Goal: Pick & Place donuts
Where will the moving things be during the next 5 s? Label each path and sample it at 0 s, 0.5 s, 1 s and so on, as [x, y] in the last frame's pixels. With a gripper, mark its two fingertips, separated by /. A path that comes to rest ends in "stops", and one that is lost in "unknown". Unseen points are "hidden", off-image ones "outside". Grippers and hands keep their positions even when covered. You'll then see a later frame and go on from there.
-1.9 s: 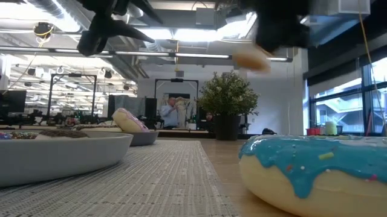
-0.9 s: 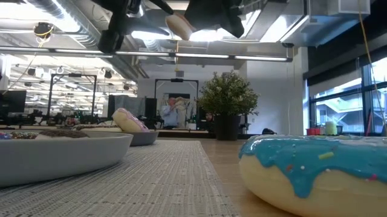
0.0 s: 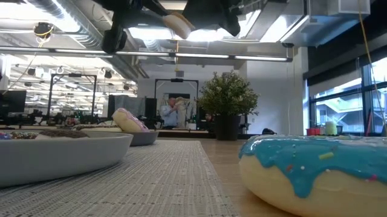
orange crumb-topped donut: [178, 25] [153, 23] [76, 23] [33, 75] [36, 114] [40, 123] [39, 126] [37, 129] [35, 130] stops
robot's left gripper: [174, 26]/[174, 25] [171, 23]/[171, 23] [43, 8]/[43, 6] [43, 69]/[43, 68] [51, 113]/[51, 113] [57, 116]/[56, 110] [50, 123]/[47, 103] [55, 125]/[54, 102] [51, 116]/[50, 98] [41, 114]/[38, 95] [131, 35]/[133, 12]
robot's right gripper: [179, 29]/[179, 30] [191, 14]/[200, 31] [227, 39]/[236, 50] [223, 38]/[232, 49] [222, 37]/[232, 49] [222, 38]/[232, 49] [223, 38]/[232, 49] [223, 38]/[232, 49] [223, 38]/[232, 50] [223, 39]/[232, 50] [251, 29]/[251, 48]

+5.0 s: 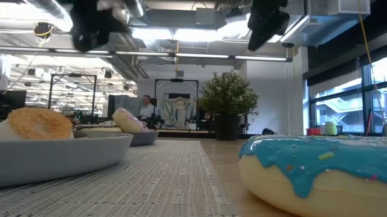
blue frosted donut: [331, 177] [331, 177] [332, 175] [333, 173] [334, 171] [251, 92] [196, 43] [186, 39] [182, 35] [181, 37] [179, 34]
robot's left gripper: [131, 35]/[133, 12] [147, 7]/outside [144, 10]/outside [147, 14]/outside [147, 14]/outside [153, 18]/outside [166, 29]/[172, 11] [165, 32]/[172, 14] [165, 33]/[172, 13] [161, 41]/[173, 10] [162, 36]/[171, 14]
robot's right gripper: [251, 29]/[251, 48] [269, 31]/[263, 63] [311, 114]/[294, 131] [313, 147]/[295, 156] [308, 172]/[301, 173] [260, 92]/[260, 93] [192, 47]/[193, 48] [186, 41]/[187, 43] [184, 40]/[185, 42] [184, 42]/[185, 43] [181, 38]/[182, 40]

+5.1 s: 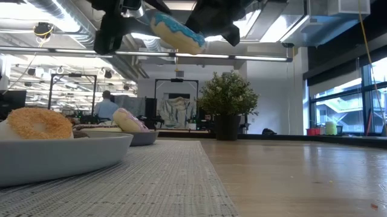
blue frosted donut: [178, 33] [177, 36] [149, 50] [103, 72] [98, 95] [95, 106] [92, 110] [92, 110] [90, 112] [85, 115] [87, 117]
robot's left gripper: [163, 34]/[170, 16] [166, 29]/[168, 24] [153, 40]/[154, 38] [102, 60]/[103, 59] [94, 94]/[95, 93] [94, 92]/[95, 91] [87, 103]/[88, 102] [85, 104]/[91, 100] [73, 110]/[85, 104] [64, 116]/[75, 111] [77, 114]/[87, 109]
robot's right gripper: [181, 38]/[182, 40] [181, 38]/[182, 40] outside/[202, 12] [236, 17]/[243, 27] [237, 25]/[244, 33] [237, 25]/[244, 33] [237, 24]/[244, 33] [236, 24]/[243, 32] [235, 23]/[242, 32] stops

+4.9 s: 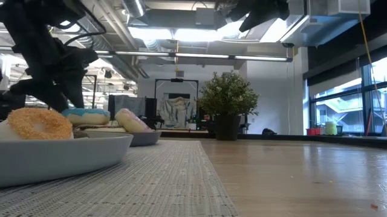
chocolate striped donut: [100, 131] [109, 131] stops
robot's left gripper: [70, 116]/[81, 112] [82, 114]/[95, 107] [98, 88]/[108, 78] [125, 36]/[128, 19] [115, 14]/outside [101, 17]/outside [100, 26]/[95, 7] [103, 39]/[97, 21] [102, 52]/[96, 35] [103, 52]/[96, 40] [103, 52]/[96, 40]
robot's right gripper: [233, 21]/[241, 30] [233, 21]/[241, 30] [243, 26]/[250, 33] [261, 30]/[265, 40] [275, 19]/[273, 32] [306, 15]/[298, 31] [316, 14]/[307, 29] [318, 26]/[308, 41] [318, 34]/[308, 47] [313, 46]/[303, 58] [308, 49]/[301, 58]

